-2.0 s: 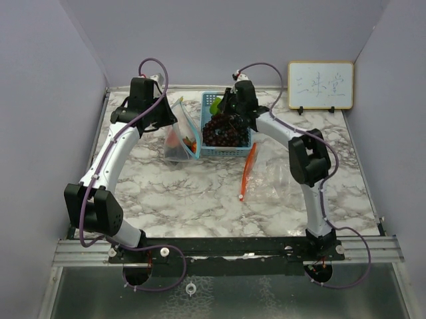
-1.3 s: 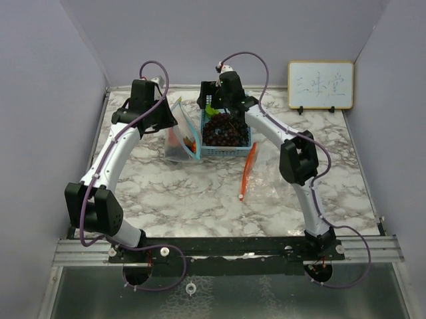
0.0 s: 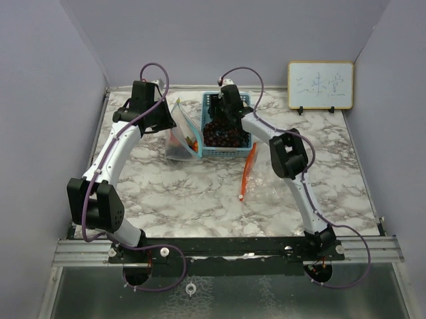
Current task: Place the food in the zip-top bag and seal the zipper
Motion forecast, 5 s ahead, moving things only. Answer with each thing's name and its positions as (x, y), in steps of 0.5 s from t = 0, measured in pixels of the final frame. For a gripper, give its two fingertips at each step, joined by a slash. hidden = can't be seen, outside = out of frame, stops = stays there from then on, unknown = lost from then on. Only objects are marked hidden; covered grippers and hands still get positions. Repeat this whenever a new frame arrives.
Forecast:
blue plastic basket: (226, 125) (226, 125) (226, 125) (226, 125) (226, 125) (226, 125) (227, 125) (230, 127) (232, 134) (232, 142) (232, 142)
green toy fruit: hidden (202, 90) (186, 127) (179, 134) (173, 135) (173, 135) (173, 135) (174, 135) (175, 136) stops
compact red grape bunch: (223, 136) (223, 136) (223, 136) (224, 136) (224, 136) (224, 136) (225, 136) (226, 138) (227, 145) (228, 154) (228, 154)
black grape bunch: (234, 135) (234, 135) (234, 135) (234, 135) (234, 135) (234, 135) (235, 135) (235, 138) (236, 146) (236, 156) (236, 156)
long red grape bunch: (218, 125) (218, 125) (218, 125) (220, 125) (220, 125) (220, 125) (220, 125) (222, 127) (224, 133) (225, 141) (225, 141)
robot's left gripper: (175, 125)/(175, 125) (175, 123)/(175, 122) (174, 122)/(174, 121) (175, 121)/(176, 121) (176, 121)/(176, 121) (177, 121)/(177, 121) (178, 125)/(179, 125) (179, 127)/(179, 127) (179, 127)/(180, 127) (185, 132)/(185, 132) (185, 128)/(185, 128)
robot's right gripper: (210, 111)/(221, 109) (197, 94)/(206, 90) (182, 131)/(189, 127) (177, 129)/(194, 123) (203, 105)/(226, 102) (221, 109)/(241, 110) (227, 105)/(247, 103) (233, 110)/(245, 108) (239, 126)/(245, 126) (230, 112)/(236, 111) (188, 135)/(193, 132)

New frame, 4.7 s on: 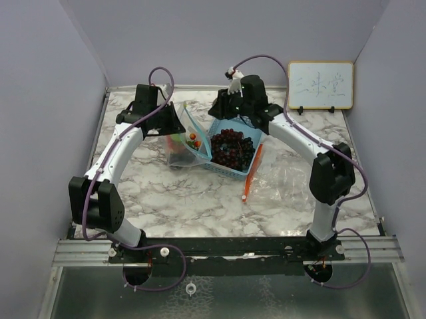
clear bag with blue zipper: (186, 139) (186, 139) (187, 140) (187, 140) (187, 140) (188, 136) (188, 133) (188, 131) (189, 130) (189, 132) (193, 130)
green toy fruit: (177, 138) (177, 138) (177, 138) (177, 138) (178, 135) (180, 127) (182, 120) hidden hidden hidden hidden
round brown and cream toy food: hidden hidden hidden hidden (191, 138) (186, 138) (182, 137) hidden hidden hidden hidden
toy watermelon slice: (171, 143) (171, 143) (170, 143) (170, 143) (171, 142) (173, 136) (175, 130) hidden hidden hidden hidden
robot's left gripper: (185, 130)/(185, 130) (185, 128)/(185, 128) (185, 128)/(185, 128) (185, 128)/(186, 128) (186, 130)/(186, 130) (167, 119)/(185, 119) (161, 108)/(178, 118) (183, 121)/(189, 132) (185, 124)/(191, 135) (187, 129)/(193, 137) (184, 129)/(191, 138)
robot's right gripper: (211, 112)/(216, 111) (186, 138)/(192, 134) (186, 137)/(200, 130) (184, 97)/(200, 96) (181, 109)/(188, 110) (184, 106)/(187, 106) (179, 107)/(181, 106) (185, 121)/(185, 119) (202, 110)/(208, 105) (199, 100)/(214, 102) (200, 106)/(201, 106)

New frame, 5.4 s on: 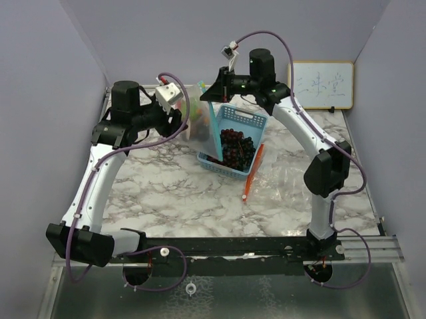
clear bag with blue zipper: (200, 122) (212, 142) (220, 144) (222, 152) (220, 152) (213, 153) (212, 153) (211, 152) (200, 143) (183, 129) (166, 131)
green toy fruit: (194, 113) (196, 139) (201, 138) (200, 153) (198, 155) (192, 160) (190, 161) (189, 161) (179, 150) (164, 134) (159, 145)
round brown and cream toy food: (186, 130) (204, 159) (211, 159) (217, 171) (219, 169) (214, 169) (213, 169) (212, 169) (200, 160) (183, 146) (179, 137)
toy watermelon slice: (184, 118) (188, 149) (195, 152) (194, 166) (196, 169) (191, 174) (190, 175) (190, 175) (177, 163) (161, 147) (168, 156)
robot's left gripper: (179, 114)/(188, 126) (187, 96)/(194, 113) (201, 116)/(204, 130) (211, 111)/(211, 124) (213, 124)/(213, 124) (209, 123)/(209, 123) (208, 123)/(208, 123) (207, 123)/(207, 123) (198, 111)/(198, 111) (181, 98)/(181, 98) (155, 95)/(156, 95)
robot's right gripper: (200, 99)/(200, 99) (206, 108)/(206, 107) (213, 119)/(213, 118) (212, 125)/(212, 125) (213, 126)/(212, 126) (210, 124)/(209, 118) (205, 120)/(205, 115) (204, 118)/(203, 117) (218, 124)/(218, 123) (229, 133)/(229, 133) (243, 124)/(265, 121)

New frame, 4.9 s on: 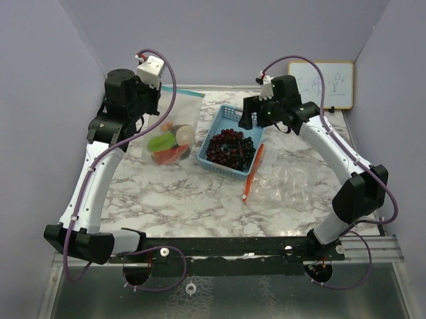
clear bag with blue zipper: (172, 126) (126, 163) (116, 168) stops
clear bag with orange zipper: (279, 179) (279, 179) (280, 179) (279, 165) (263, 113) (240, 114) (227, 116) (208, 113) (176, 112) (167, 119) (179, 125)
green toy fruit: (162, 142) (138, 166) (128, 181) stops
round brown and cream toy food: (185, 136) (140, 146) (128, 163) hidden hidden hidden hidden hidden hidden hidden hidden
toy watermelon slice: (170, 154) (150, 171) (141, 176) (137, 177) stops
robot's left gripper: (159, 94)/(159, 94) (139, 103)/(166, 108) (144, 105)/(170, 110) (150, 106)/(173, 111) (187, 100)/(202, 104) (203, 103)/(213, 107) (207, 109)/(213, 110) (192, 100)/(192, 100) (149, 106)/(149, 106) (156, 117)/(156, 117) (170, 125)/(170, 125)
robot's right gripper: (240, 124)/(257, 120) (263, 146)/(288, 150) (267, 171)/(288, 174) (279, 162)/(280, 163) (262, 105)/(263, 106) (239, 108)/(240, 108) (224, 110)/(225, 110) (223, 107)/(224, 107) (216, 99)/(229, 99) (224, 137)/(239, 138) (222, 155)/(237, 154)

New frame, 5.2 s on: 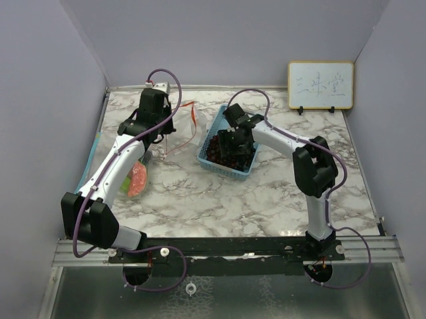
clear bag with orange zipper: (184, 128) (185, 129) (187, 129) (187, 130) (193, 128) (196, 132) (189, 137) (182, 140) stops
compact red grape bunch: (226, 154) (226, 150) (212, 125) (198, 108) (199, 119) (198, 130) (189, 139) (181, 148) stops
black grape bunch: (236, 156) (236, 156) (236, 156) (236, 156) (236, 156) (236, 156) (236, 156) (236, 156) (236, 157) (227, 140) (212, 123)
robot's left gripper: (171, 125)/(171, 125) (173, 125)/(173, 125) (178, 127)/(178, 127) (179, 128)/(179, 128) (185, 128)/(185, 128) (188, 118)/(188, 118) (173, 115)/(173, 115) (175, 127)/(175, 127) stops
robot's right gripper: (222, 159)/(236, 158) (231, 147)/(232, 147) (215, 109)/(217, 108) (196, 91)/(197, 91) (198, 113)/(199, 113) (190, 107)/(193, 106) (202, 116)/(219, 112) (221, 129)/(239, 128) (228, 145)/(237, 143) (231, 132)/(232, 132) (209, 101)/(210, 101)

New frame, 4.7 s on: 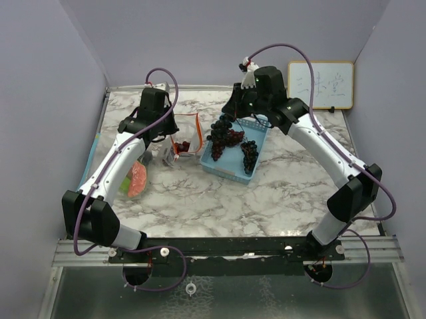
black grape bunch: (220, 129) (206, 120) (193, 119) (191, 124) (186, 140) (183, 140) stops
long red grape bunch: (225, 142) (225, 142) (225, 142) (225, 142) (225, 142) (225, 142) (224, 141) (213, 121) (202, 102) (192, 105) (185, 126)
robot's right gripper: (223, 110)/(224, 110) (200, 102)/(201, 102) (184, 92)/(185, 92) (175, 113)/(176, 113) (179, 123)/(192, 123) (224, 107)/(247, 111) (221, 132)/(242, 135) (237, 143)/(239, 143) (215, 97)/(218, 97) (192, 102)/(194, 102) (181, 118)/(184, 118)

